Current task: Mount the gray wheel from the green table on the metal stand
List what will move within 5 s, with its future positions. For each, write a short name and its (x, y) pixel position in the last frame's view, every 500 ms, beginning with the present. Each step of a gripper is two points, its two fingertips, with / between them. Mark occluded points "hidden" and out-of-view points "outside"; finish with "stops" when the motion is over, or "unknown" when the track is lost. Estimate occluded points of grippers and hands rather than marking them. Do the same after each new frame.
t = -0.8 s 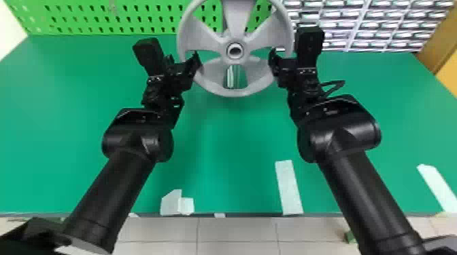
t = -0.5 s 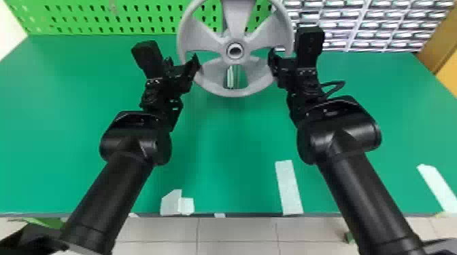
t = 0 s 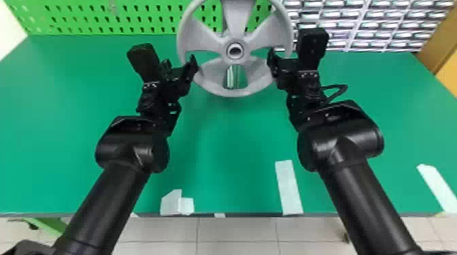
robot's left gripper: (171, 57)/(193, 54) (164, 57)/(188, 54) (155, 60)/(180, 57) (143, 69)/(168, 66) (136, 76)/(161, 73) (135, 79)/(160, 77) (132, 80)/(159, 79) (129, 84)/(156, 84) (125, 92)/(153, 93) (124, 93)/(152, 94) (120, 90)/(148, 92)
robot's right gripper: (277, 45)/(303, 44) (280, 49)/(306, 49) (281, 52)/(307, 52) (279, 58)/(306, 58) (279, 62)/(305, 62) (278, 65)/(304, 65) (277, 70)/(304, 70) (278, 75)/(304, 74) (279, 86)/(305, 85) (282, 89)/(309, 87) (285, 89)/(311, 87)

